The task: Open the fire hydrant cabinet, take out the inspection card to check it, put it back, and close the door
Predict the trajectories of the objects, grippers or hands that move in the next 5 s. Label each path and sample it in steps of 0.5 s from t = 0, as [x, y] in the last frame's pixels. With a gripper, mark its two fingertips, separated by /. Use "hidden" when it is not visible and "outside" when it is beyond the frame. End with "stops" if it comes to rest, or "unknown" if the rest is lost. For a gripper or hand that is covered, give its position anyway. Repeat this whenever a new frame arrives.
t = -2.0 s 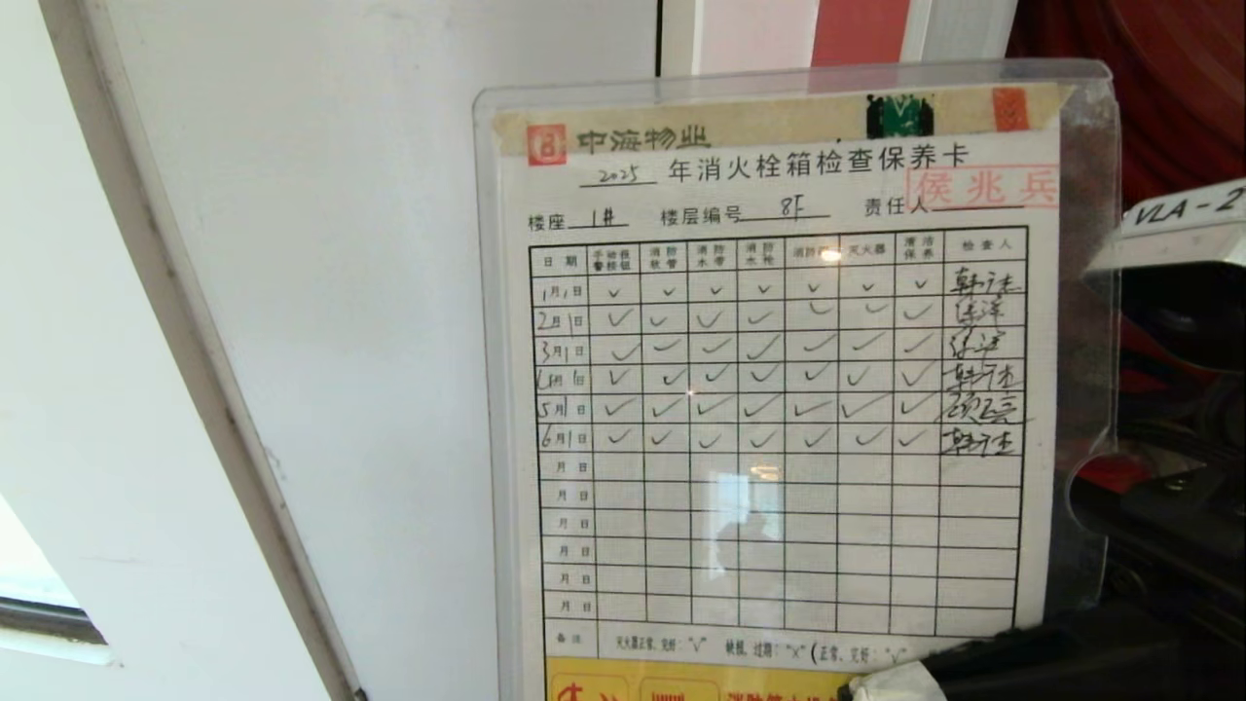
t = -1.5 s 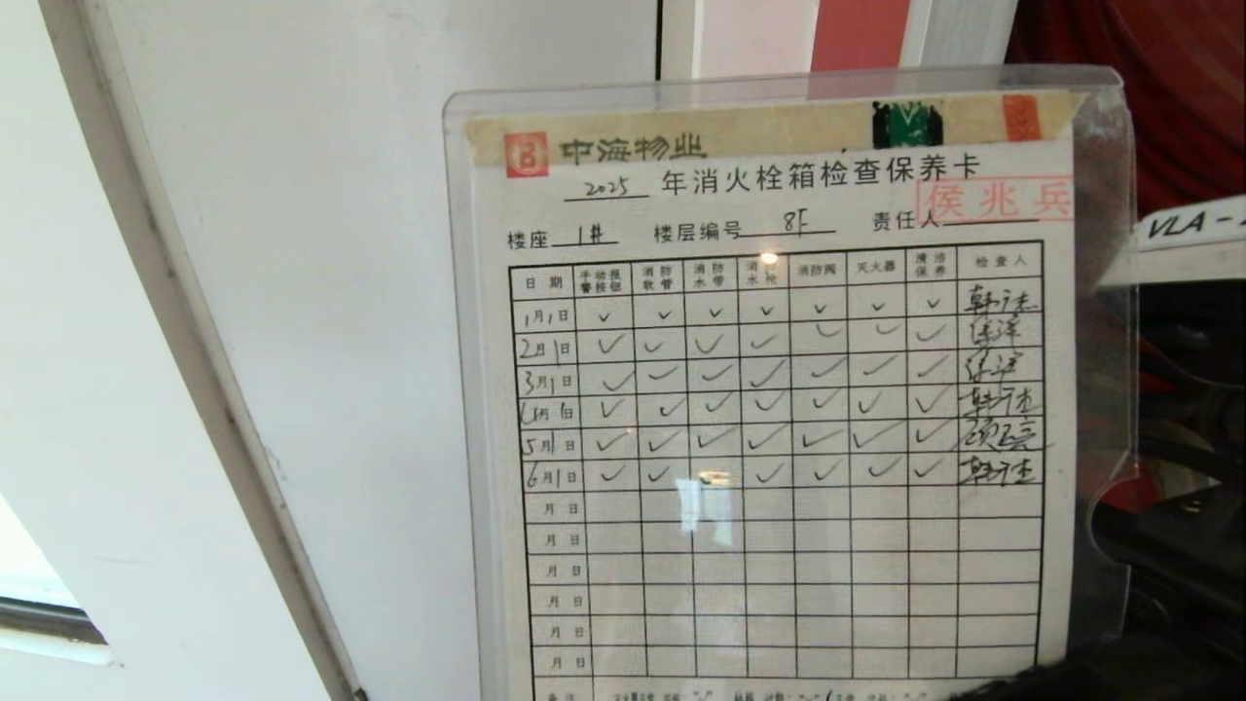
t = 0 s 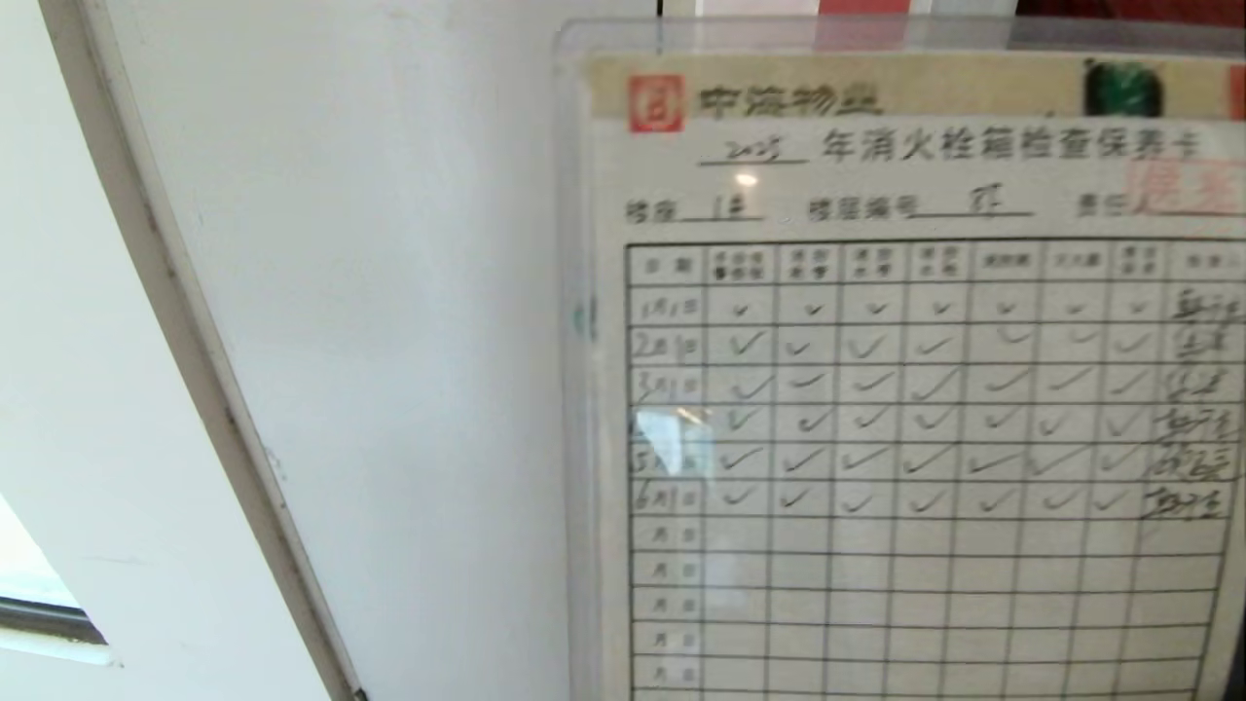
laminated inspection card: [925, 487] [1116, 385] [1230, 323] [1232, 341] [1237, 403] [1236, 389] [1206, 360] [1175, 332] [1146, 314] [1135, 322] [1119, 330]
black robot gripper: [1012, 699]/[1026, 699] outside outside outside outside outside [1186, 366]/[1192, 384] [1175, 327]/[1179, 348] [1170, 301]/[1172, 324] [1164, 311]/[1166, 334] [1149, 321]/[1151, 344]

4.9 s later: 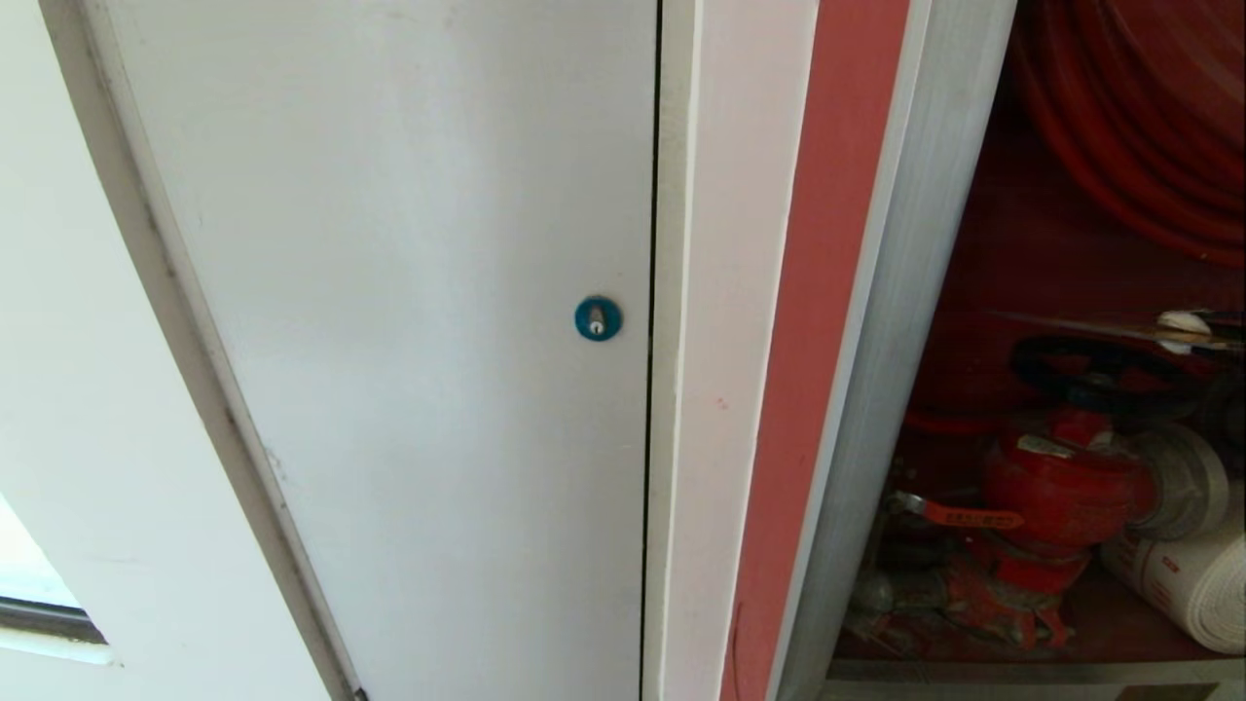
laminated inspection card: [1125, 329] [1078, 339] [1065, 347] [1050, 350] [1046, 346] [1052, 354] [1061, 370] stops
black robot gripper: [1158, 319]/[1160, 343] [1089, 329]/[1091, 353] [1071, 335]/[1075, 359] [1049, 338]/[1053, 360] [1037, 317]/[1037, 375] [1031, 308]/[1029, 408] [1030, 318]/[1028, 450] [1043, 354]/[1059, 495] [1176, 421]/[1184, 539] [1190, 503]/[1198, 541] [1082, 451]/[1092, 471]

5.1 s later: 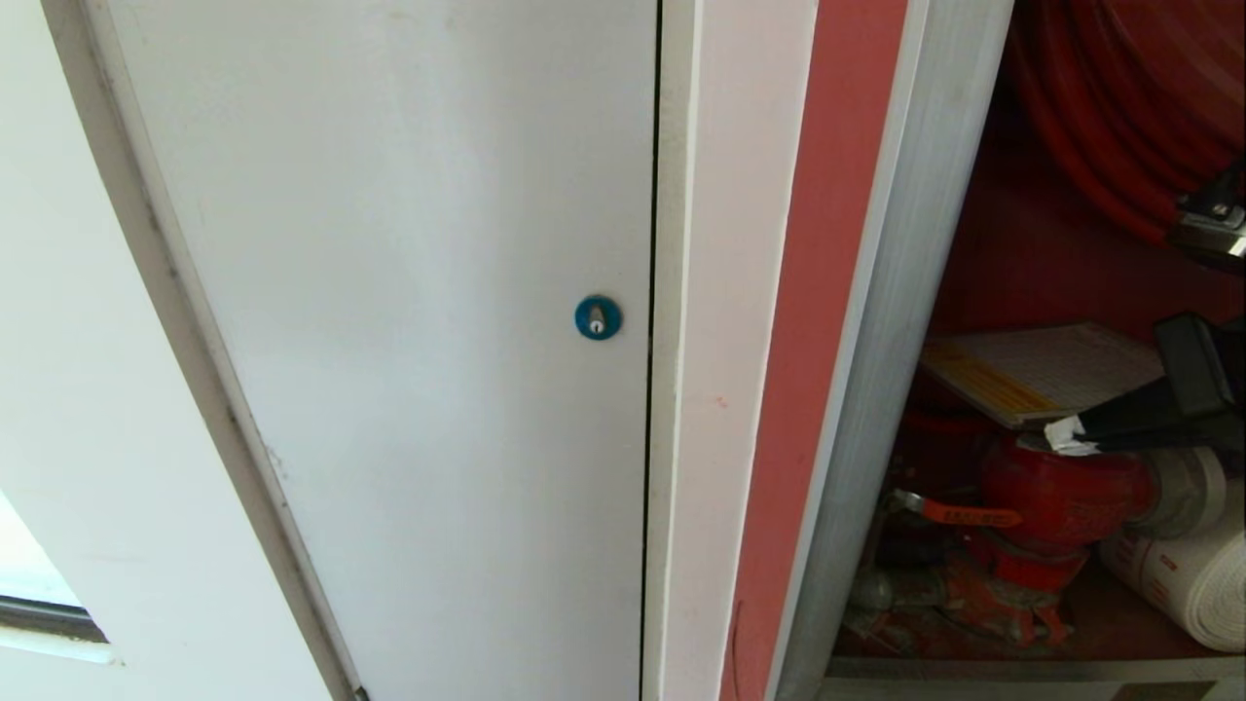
black robot gripper: [1046, 428]/[1055, 448] [1013, 411]/[1024, 428] [1067, 427]/[1078, 446] [1189, 468]/[1197, 491] outside outside outside outside outside outside outside

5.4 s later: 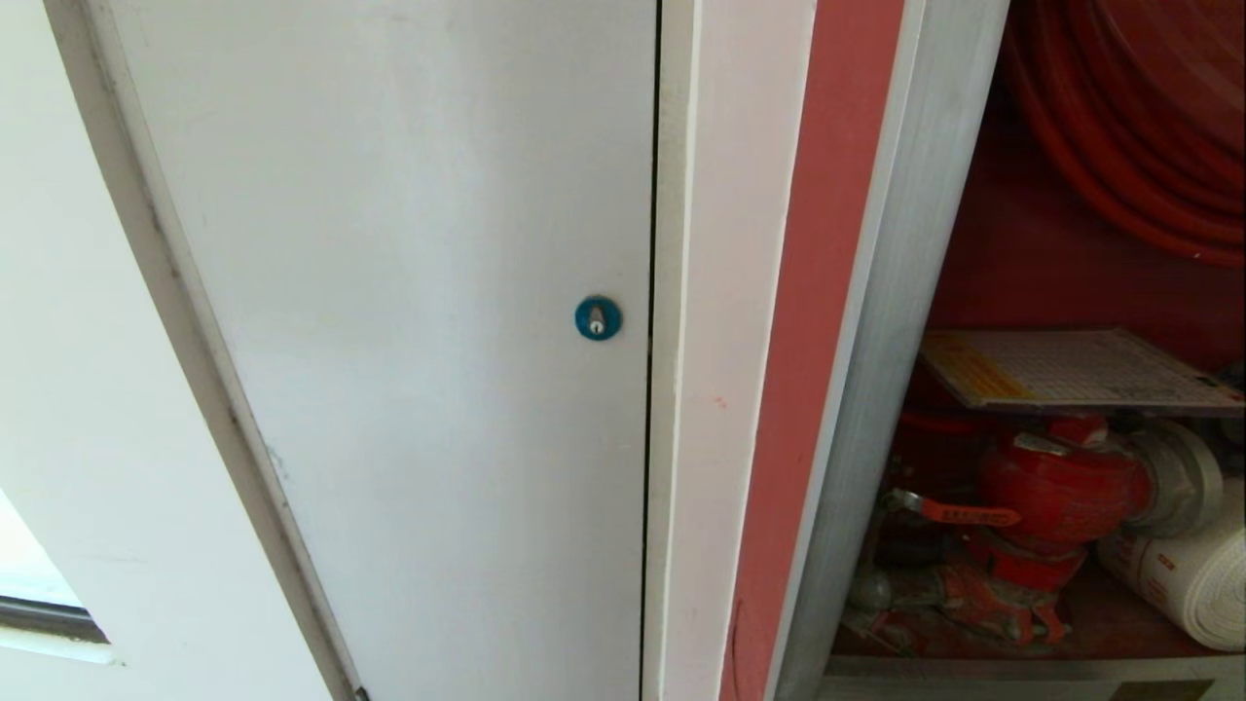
laminated inspection card: [1069, 368] [1069, 368] [1069, 368] [1065, 366] [1004, 335] [944, 303] [892, 277] [864, 264] [835, 251] stops
metal-framed glass cabinet door: hidden hidden hidden hidden hidden hidden [1236, 419] [1223, 346] [1209, 273] [1209, 262] [1211, 261]

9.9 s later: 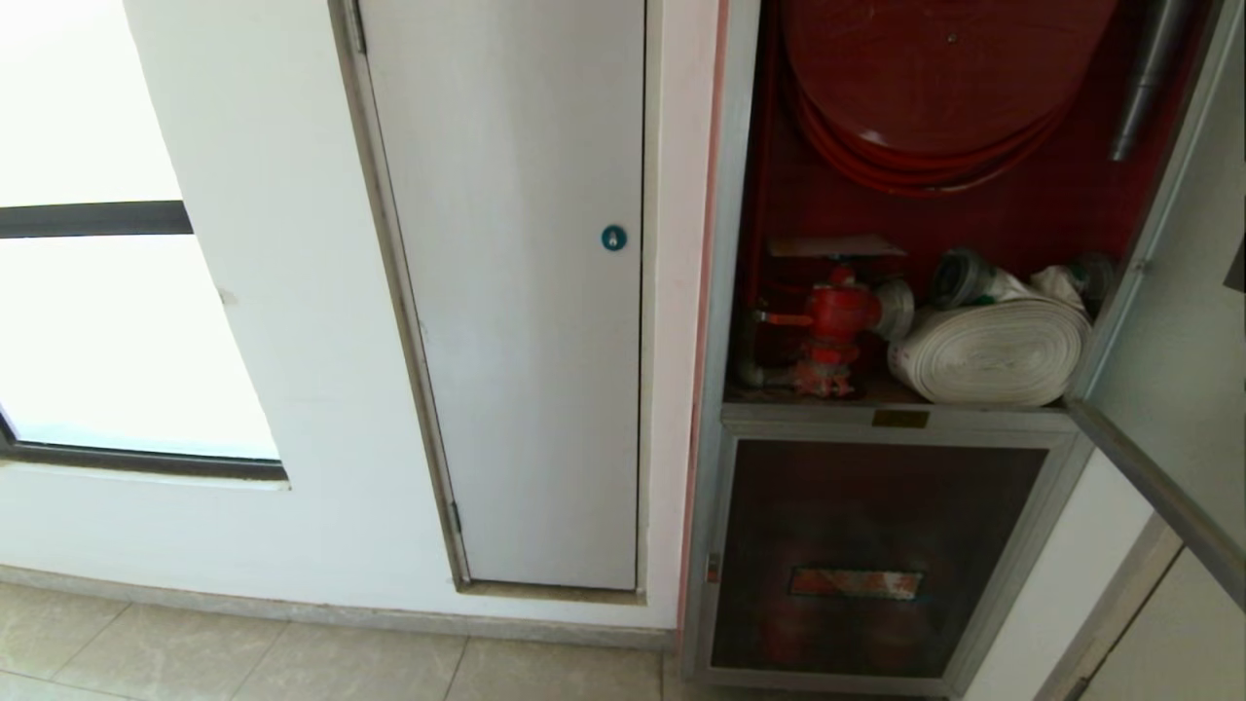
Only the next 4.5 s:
metal-framed glass cabinet door: [1211, 261] [1211, 261] [1211, 267] [1202, 264] [1193, 261] [1171, 252] [1095, 219] [1020, 186] [996, 175] [997, 175]
black robot gripper: outside outside outside outside outside outside outside [880, 302]/[874, 312] [893, 306]/[887, 316] [1015, 259]/[1011, 272]

